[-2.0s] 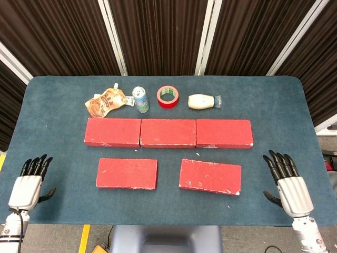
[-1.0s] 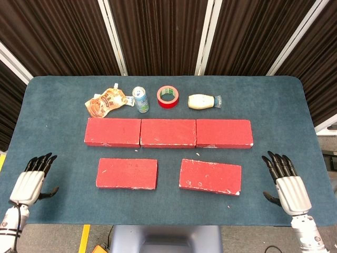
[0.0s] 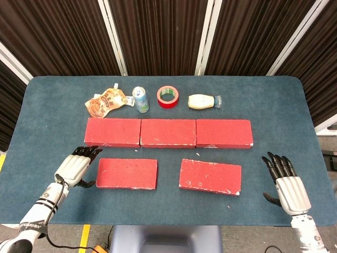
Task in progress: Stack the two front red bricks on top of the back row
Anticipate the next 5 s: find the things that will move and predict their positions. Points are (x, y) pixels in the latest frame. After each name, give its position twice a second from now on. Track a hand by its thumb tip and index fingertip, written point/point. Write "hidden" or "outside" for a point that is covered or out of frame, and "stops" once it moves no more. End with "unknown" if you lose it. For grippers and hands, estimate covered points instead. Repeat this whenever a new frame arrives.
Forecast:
red brick: (127, 173) (127, 173) (127, 173) (127, 173) (127, 173) (127, 173) (127, 173) (127, 174) (126, 172) (123, 170) (117, 160)
left robot hand: (95, 182)/(102, 150) (104, 189)/(111, 155) (115, 194)/(122, 161) (124, 192)/(130, 159) (129, 192)/(135, 159) (129, 190)/(136, 158) (128, 190)/(135, 158) (129, 190)/(136, 157) (128, 188)/(135, 156) (124, 186)/(131, 153) (119, 176)/(125, 143)
right robot hand: (263, 193)/(262, 157) (263, 193)/(261, 157) (262, 194)/(261, 157) (262, 194)/(261, 157) (262, 194)/(261, 157) (261, 195)/(259, 159) (261, 196)/(258, 159) stops

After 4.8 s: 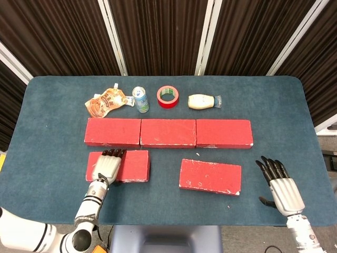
red brick: (118, 167) (115, 150) (129, 140) (142, 133) (147, 131) (148, 129) (145, 128) (143, 130) stops
left robot hand: (120, 182)/(125, 150) (119, 168)/(124, 132) (133, 157)/(138, 123) (145, 148)/(150, 115) (150, 146)/(155, 114) (151, 144)/(156, 112) (149, 143)/(153, 111) (146, 144)/(150, 113) stops

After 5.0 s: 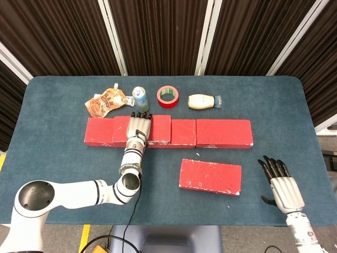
left robot hand: (147, 144)/(151, 114) (147, 137)/(151, 103) (94, 130)/(93, 94) (46, 155)/(41, 120) (42, 162)/(38, 128) (41, 165)/(37, 131) (44, 167)/(39, 134) (50, 167)/(44, 134) (56, 165)/(48, 133) (54, 167)/(47, 134) (53, 168)/(45, 135)
right robot hand: (261, 196)/(258, 160) (261, 197)/(257, 161) (259, 198)/(255, 162) (258, 198)/(254, 162) (242, 198)/(238, 160) (222, 196)/(216, 158) (220, 197)/(212, 159) (219, 197)/(210, 160) (218, 196)/(209, 160) stops

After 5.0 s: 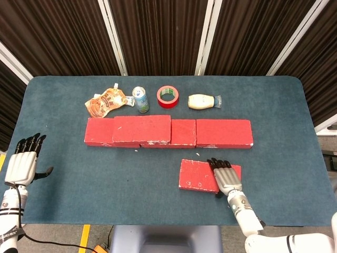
red brick: (210, 177) (206, 175) (208, 147) (208, 126) (205, 123) (202, 127) (200, 129) stops
left robot hand: (53, 168)/(45, 135) (50, 168)/(42, 136) (50, 169)/(42, 137) (49, 169)/(41, 138) (49, 169)/(41, 138) (49, 169)/(40, 138) (48, 169)/(40, 139) (48, 170)/(39, 139) stops
right robot hand: (216, 195)/(207, 160) (212, 193)/(204, 157) (214, 164)/(205, 129) (214, 142)/(204, 110) (212, 138)/(201, 107) (209, 141)/(197, 111) (207, 144)/(194, 114) stops

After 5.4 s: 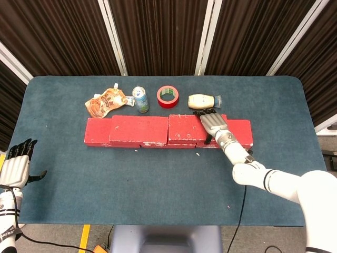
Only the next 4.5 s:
right robot hand: (205, 143)/(193, 112) (203, 142)/(191, 111) (203, 143)/(191, 112) (203, 144)/(191, 113) (203, 143)/(190, 112) (202, 143)/(190, 112) (202, 142)/(190, 109) (221, 138)/(212, 100) (250, 158)/(246, 119) (260, 181)/(257, 146)

